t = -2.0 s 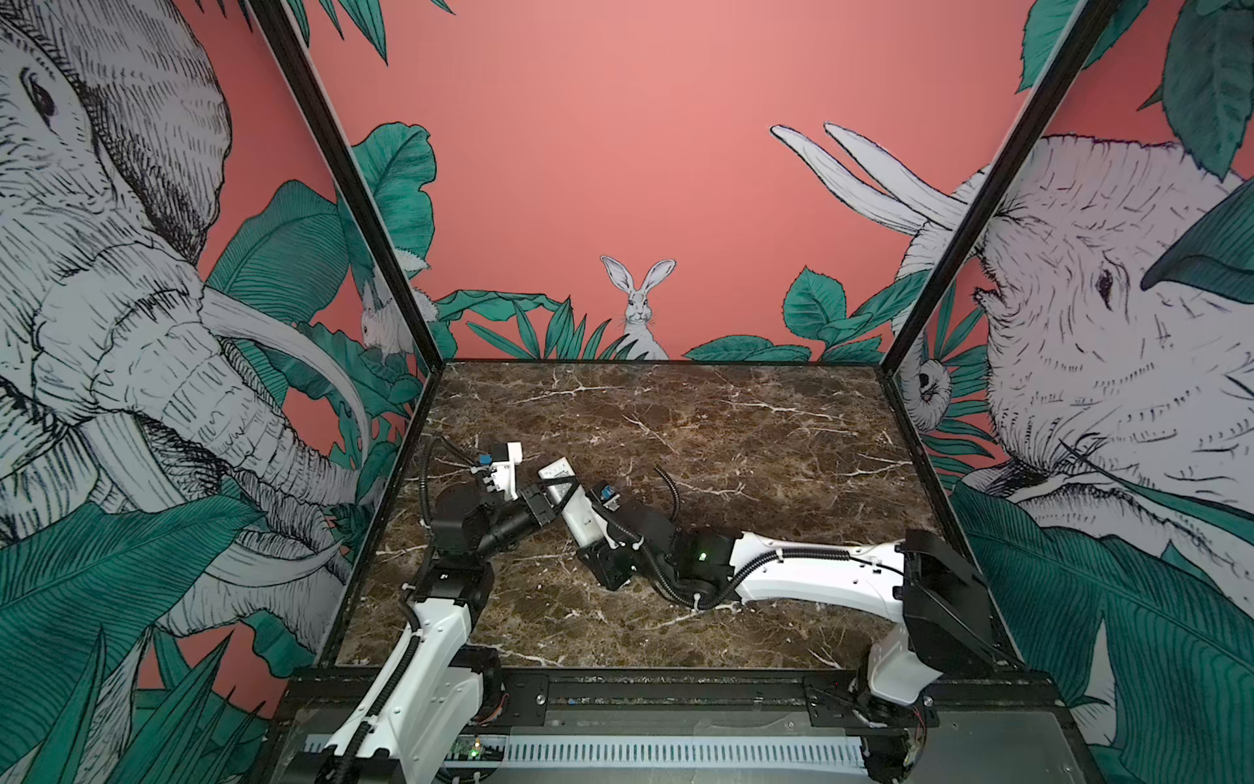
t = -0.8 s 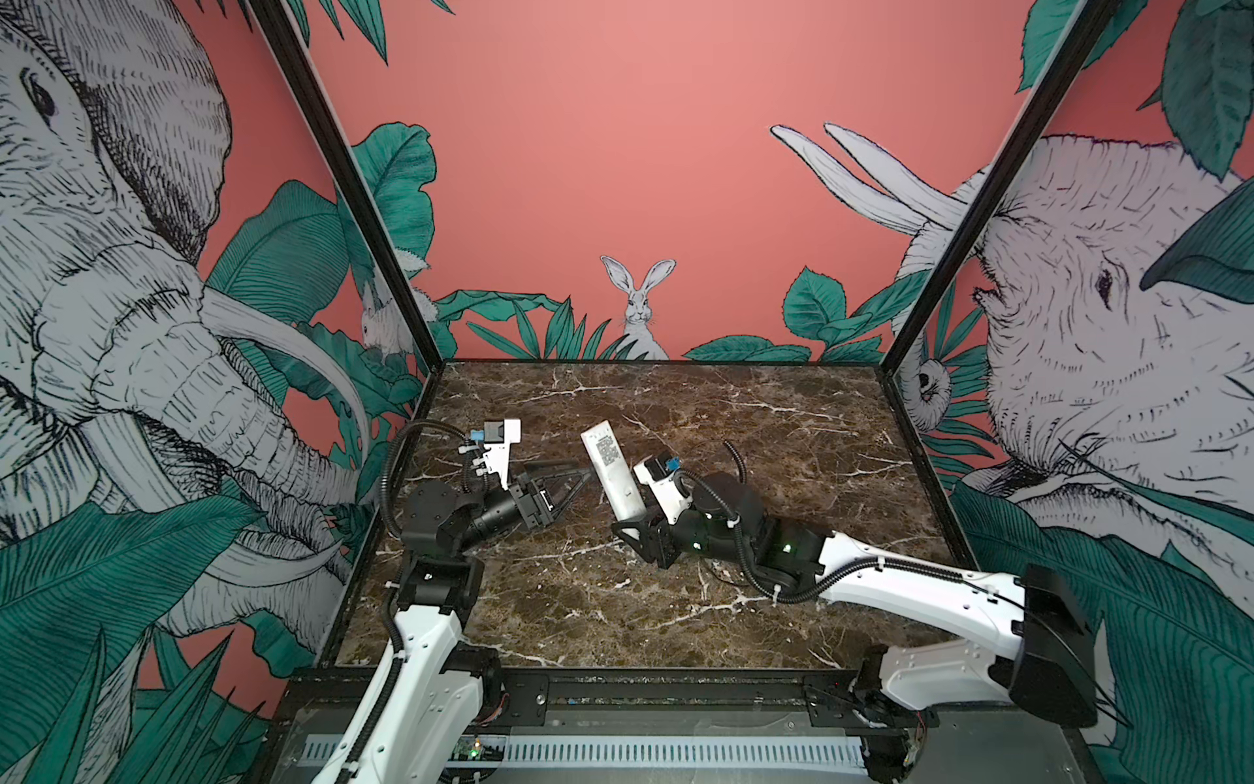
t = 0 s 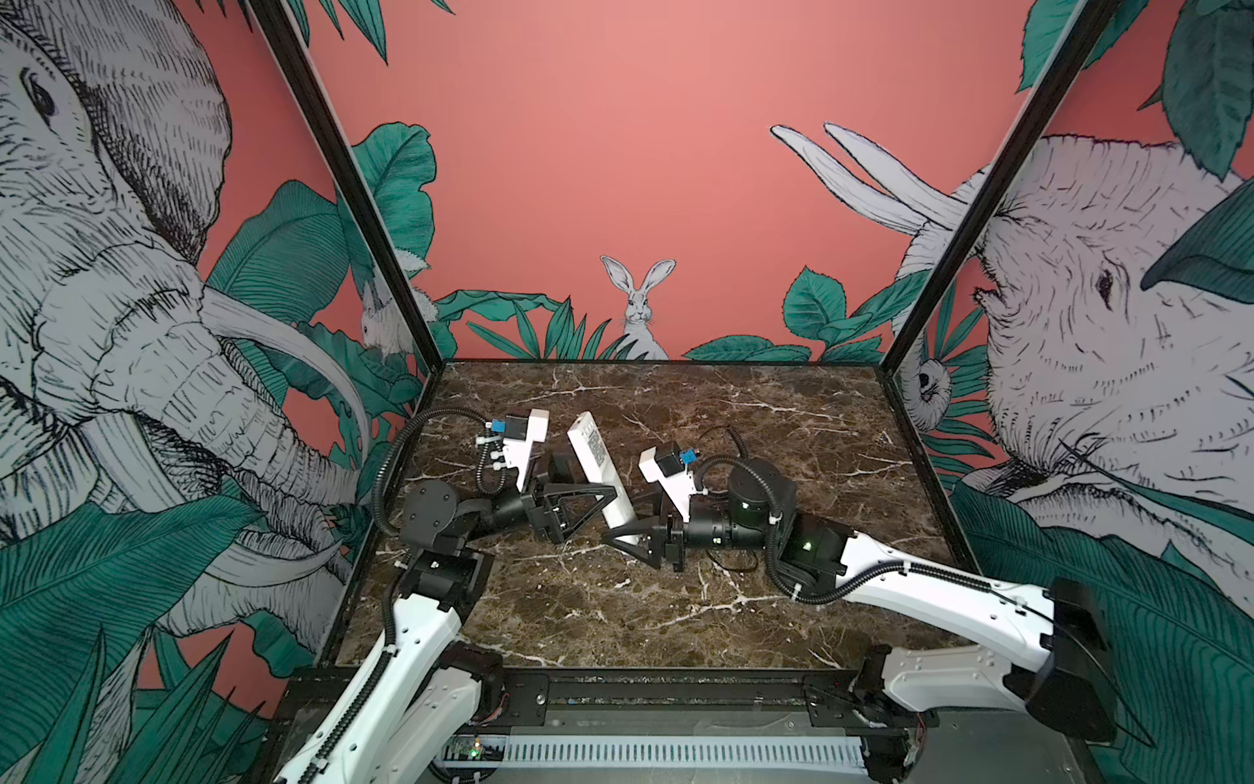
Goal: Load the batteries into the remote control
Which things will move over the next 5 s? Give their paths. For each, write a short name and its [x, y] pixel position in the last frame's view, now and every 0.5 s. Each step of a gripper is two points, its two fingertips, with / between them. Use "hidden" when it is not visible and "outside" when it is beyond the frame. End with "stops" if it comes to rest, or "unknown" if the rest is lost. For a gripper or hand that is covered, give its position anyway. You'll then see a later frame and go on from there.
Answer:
white remote control: [602, 470] [604, 470] [605, 472] [610, 474] [605, 468] [585, 483] [570, 502] [559, 519] [557, 533] stops
left gripper: [617, 492]/[596, 482] [621, 492]/[602, 484] [623, 489]/[604, 484] [626, 483]/[609, 479] [622, 465]/[603, 463] [601, 480]/[579, 478] [585, 499]/[560, 498] [573, 517]/[545, 517] [572, 531]/[543, 531] stops
right gripper: [604, 537]/[629, 517] [604, 541]/[631, 502] [605, 541]/[632, 500] [609, 547]/[631, 497] [635, 542]/[661, 494] [661, 534]/[690, 497] [674, 534]/[702, 504] [683, 535]/[711, 510] stops

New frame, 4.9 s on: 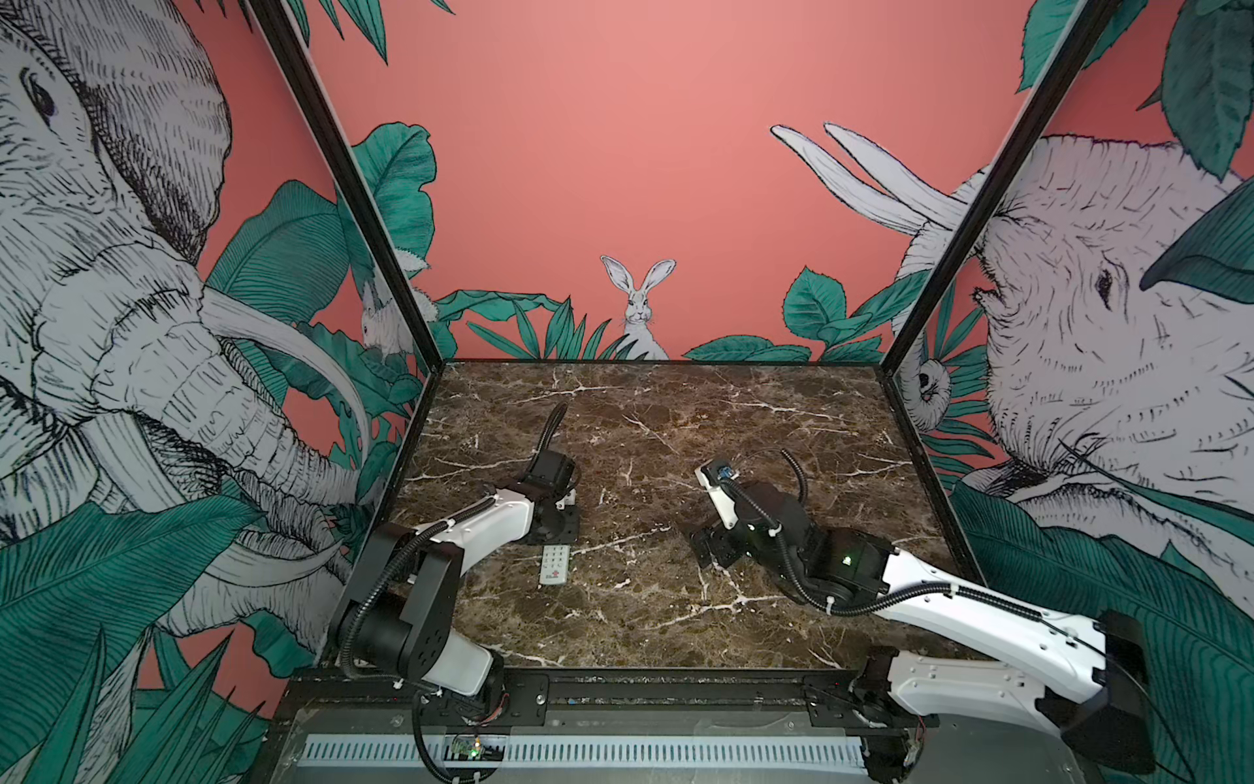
left gripper: [574, 537]/[543, 537] [576, 539]/[541, 539] [577, 538]/[540, 538] [579, 538]/[540, 538] [580, 537]/[539, 537] [558, 514]/[518, 514] [535, 491]/[498, 491] [496, 496]/[453, 498] [491, 489]/[450, 490] [518, 479]/[459, 482] [537, 476]/[468, 479]
right gripper: [690, 535]/[715, 512] [692, 535]/[717, 512] [695, 536]/[720, 512] [698, 536]/[724, 513] [701, 537]/[727, 514] [742, 525]/[771, 510] [783, 512]/[816, 506] [811, 504]/[859, 501] [807, 503]/[869, 501] [802, 500]/[872, 499] [807, 487]/[880, 488]

